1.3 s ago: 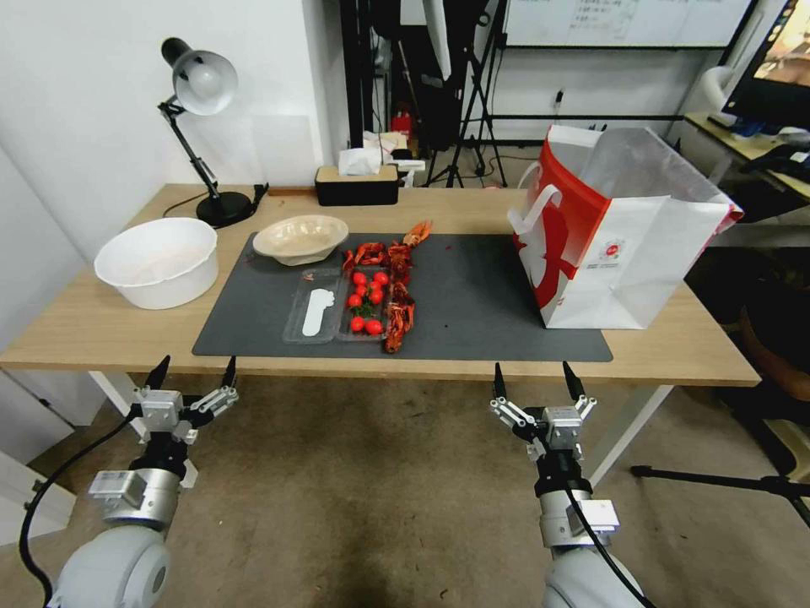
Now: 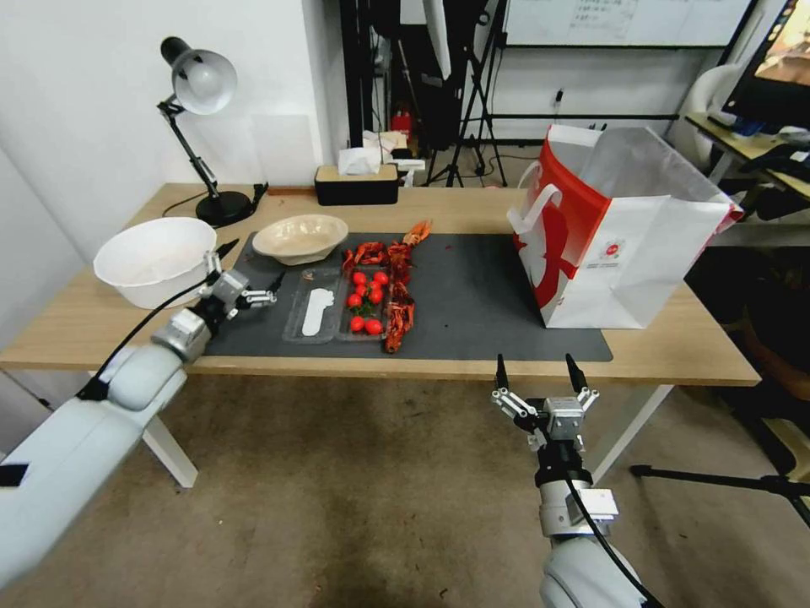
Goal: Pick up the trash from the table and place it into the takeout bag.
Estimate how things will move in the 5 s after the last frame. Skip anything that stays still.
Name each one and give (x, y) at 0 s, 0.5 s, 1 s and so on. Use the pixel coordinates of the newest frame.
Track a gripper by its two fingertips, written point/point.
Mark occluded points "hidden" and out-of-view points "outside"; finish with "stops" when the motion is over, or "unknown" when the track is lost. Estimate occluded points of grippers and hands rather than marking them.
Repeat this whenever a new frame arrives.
beige paper bowl: (301, 238) (301, 238) (301, 238) (301, 238) (299, 231) (330, 189) (439, 130) (583, 102) (699, 79) hidden hidden
robot's left gripper: (232, 260)/(279, 289) (262, 238)/(299, 272) (267, 226)/(301, 261) (278, 234)/(298, 259) (290, 245)/(294, 252) (312, 220)/(312, 220) (439, 132)/(439, 132) (580, 88)/(580, 88) (677, 119)/(677, 119) (653, 127)/(660, 144) (599, 50)/(638, 88)
robot's right gripper: (568, 355)/(502, 356) (573, 353)/(507, 352) (573, 352)/(507, 351) (576, 350)/(509, 348) (576, 349)/(510, 347) (577, 348)/(511, 346) (584, 347)/(517, 345) stops

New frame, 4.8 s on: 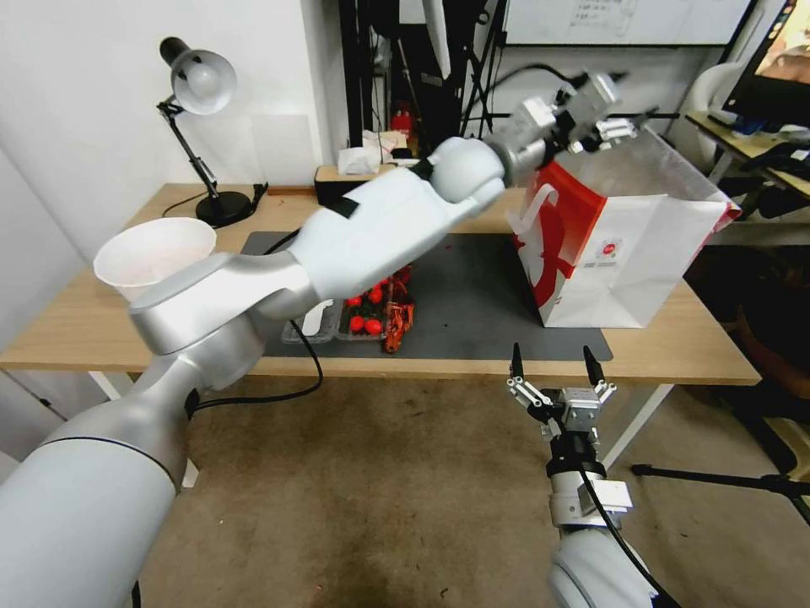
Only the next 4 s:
robot's left gripper: (639, 81)/(663, 115) (467, 53)/(522, 86) (375, 103)/(430, 128) (291, 150)/(347, 174) (225, 234)/(285, 252) (166, 276)/(231, 281) (157, 328)/(222, 328) (165, 345)/(229, 347) (167, 350)/(231, 353)
robot's right gripper: (586, 346)/(518, 343) (586, 348)/(518, 345) (583, 353)/(516, 351) (577, 355)/(510, 353) (574, 361)/(507, 360) (575, 362)/(508, 361) (575, 361)/(509, 360) (572, 363)/(506, 362) (569, 365)/(504, 364)

